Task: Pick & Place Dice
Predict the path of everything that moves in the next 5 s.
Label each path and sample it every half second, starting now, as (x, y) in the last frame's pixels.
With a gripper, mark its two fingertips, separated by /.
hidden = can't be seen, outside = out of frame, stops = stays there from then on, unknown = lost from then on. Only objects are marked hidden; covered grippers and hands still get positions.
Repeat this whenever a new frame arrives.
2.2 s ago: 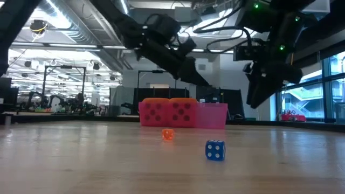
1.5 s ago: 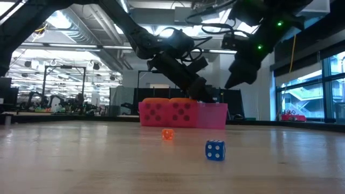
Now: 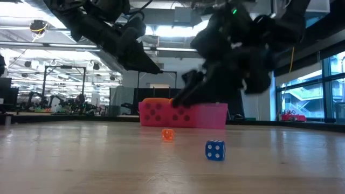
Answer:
small orange die: (168, 134) (161, 134) (160, 135) (161, 109) hidden hidden hidden hidden hidden hidden hidden
robot's left gripper: (160, 69)/(160, 66) (160, 68)/(160, 66) (159, 70)/(159, 68) (159, 69)/(159, 66) (159, 70)/(159, 67) (159, 70)/(159, 67) (159, 69)/(159, 67) (159, 69)/(159, 66) (159, 69)/(159, 66) (160, 67)/(160, 64) (162, 61)/(162, 58)
robot's right gripper: (182, 102)/(172, 103) (165, 133)/(150, 135) (163, 138)/(152, 138) (158, 113)/(154, 113) (194, 67)/(194, 66) (207, 106)/(207, 105) (206, 109)/(206, 108) (203, 108)/(203, 106) (206, 86)/(204, 81) (262, 45)/(248, 55) outside/(312, 84)

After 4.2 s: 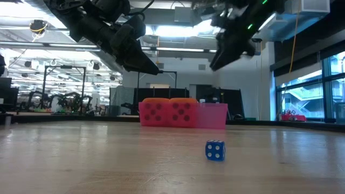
robot's left gripper: (159, 69)/(159, 66) (161, 64)/(161, 61) (162, 61)/(162, 58) (162, 62)/(162, 58) (162, 62)/(162, 59) (162, 62)/(162, 59) (160, 65)/(160, 62) stops
robot's right gripper: (213, 71)/(211, 69) (321, 53)/(289, 64) outside/(315, 92) outside outside outside outside/(319, 155) (295, 153)/(277, 147) (288, 152)/(266, 146) (277, 147)/(265, 144) (264, 130)/(254, 128)

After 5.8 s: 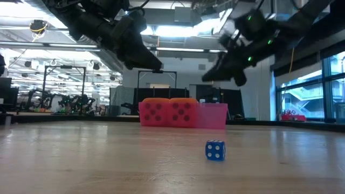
robot's left gripper: (162, 63)/(162, 59) (163, 61)/(163, 57) (162, 59)/(162, 55) (161, 60)/(161, 56) (161, 60)/(160, 56) (160, 60)/(159, 55) (164, 49)/(162, 45) (164, 49)/(162, 44) (159, 42)/(157, 37) (139, 28)/(135, 21) (138, 27)/(133, 22)
robot's right gripper: (202, 80)/(201, 79) (193, 102)/(193, 101) (189, 96)/(190, 95) (185, 87)/(184, 87) (206, 61)/(197, 65) (227, 71)/(209, 77) (209, 130)/(195, 127) (222, 152)/(208, 148) (204, 138)/(198, 135) (190, 64)/(191, 63) (203, 103)/(204, 103)

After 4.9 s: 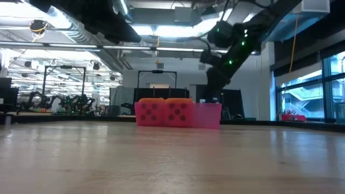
robot's left gripper: (138, 28)/(133, 22) (137, 28)/(133, 22) (137, 28)/(133, 22) (137, 28)/(133, 22) (141, 30)/(137, 25) (141, 30)/(137, 24) (139, 34)/(135, 28) (139, 34)/(135, 29) (102, 27)/(94, 18) (54, 74)/(32, 64) (61, 61)/(35, 50)
robot's right gripper: (201, 98)/(202, 98) (204, 112)/(205, 110) (201, 110)/(203, 107) (200, 109)/(201, 108) (195, 106)/(198, 104) (186, 100)/(185, 92) (189, 101)/(189, 93) (199, 106)/(198, 98) (188, 67)/(190, 66) (189, 53)/(188, 56) (189, 53)/(188, 56)

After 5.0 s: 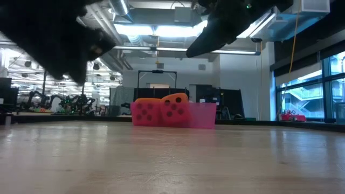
large orange foam die: (147, 112) (147, 112) (147, 112) (147, 112) (147, 112) (147, 112) (147, 112) (147, 112) (147, 112) (144, 111) (140, 111)
large orange foam die: (175, 108) (175, 108) (175, 108) (175, 108) (175, 108) (175, 108) (175, 108) (175, 108) (175, 108) (171, 108) (166, 108)
robot's left gripper: (61, 61)/(35, 50) outside outside outside outside (89, 100)/(84, 100) (195, 75)/(195, 75) (198, 83)/(199, 83) (199, 94)/(200, 94) (189, 101)/(190, 102) (188, 99)/(188, 101)
robot's right gripper: (189, 53)/(188, 56) (192, 57)/(191, 60) (192, 57)/(191, 60) (192, 58)/(192, 61) (193, 58)/(192, 62) (220, 73)/(216, 74) (261, 93)/(258, 88) (255, 89)/(255, 83) (248, 86)/(247, 79) (245, 85)/(245, 79) (244, 85)/(245, 79)

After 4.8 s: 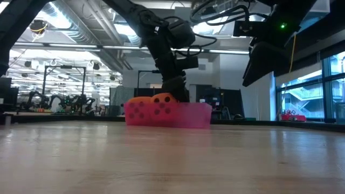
robot's left gripper: (186, 101)/(186, 103) (191, 85)/(191, 85) (170, 58)/(170, 58) (142, 44)/(142, 43) (123, 39)/(123, 38) (122, 44)/(121, 43) (121, 45)/(121, 44) (112, 26)/(112, 25) (106, 30)/(106, 29) (106, 33)/(106, 32) (103, 33)/(102, 33)
robot's right gripper: (245, 85)/(245, 79) (242, 84)/(242, 78) (237, 92)/(233, 88) (238, 45)/(229, 46) (252, 50)/(244, 53) (250, 59)/(248, 60) (250, 41)/(249, 41) (284, 16)/(281, 17) (290, 23)/(287, 24) (290, 39)/(287, 40) (289, 41)/(287, 42)

